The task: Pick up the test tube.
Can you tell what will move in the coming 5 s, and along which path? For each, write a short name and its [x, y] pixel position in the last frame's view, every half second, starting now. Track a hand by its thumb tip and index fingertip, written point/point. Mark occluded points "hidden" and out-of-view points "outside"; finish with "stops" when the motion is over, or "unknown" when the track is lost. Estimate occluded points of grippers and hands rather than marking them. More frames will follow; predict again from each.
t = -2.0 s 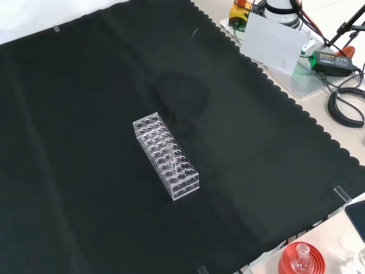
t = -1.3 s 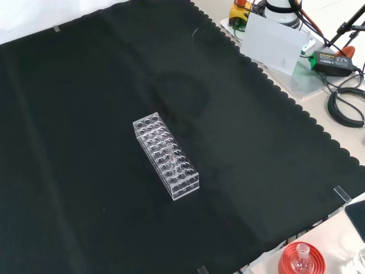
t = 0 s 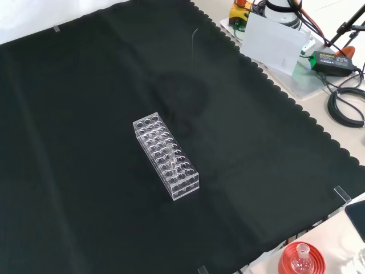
white five-fingered robot hand: outside outside outside outside [167, 21]/[125, 18] [172, 52]/[131, 54] [178, 80]/[140, 87] [181, 104]/[146, 114] [181, 125]/[150, 138] [184, 138]/[158, 152] [187, 147]/[166, 161]

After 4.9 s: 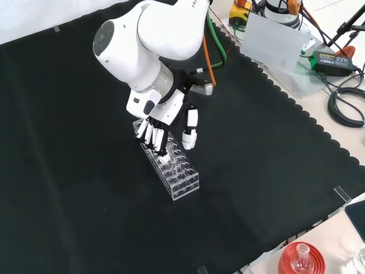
clear glass test tube: [172, 159] [173, 159] [174, 158] [174, 158] [175, 158] [177, 159] [177, 159] [176, 158] [174, 156] [173, 153] [167, 143]
white five-fingered robot hand: [188, 147]/[166, 161] [184, 146]/[166, 159] [180, 146]/[165, 158] [178, 145]/[166, 154] [179, 146]/[170, 153] [182, 150]/[173, 156] [181, 149]/[173, 156] [179, 147]/[171, 155] [178, 146]/[170, 153] [176, 143]/[168, 150] [171, 129]/[162, 136]

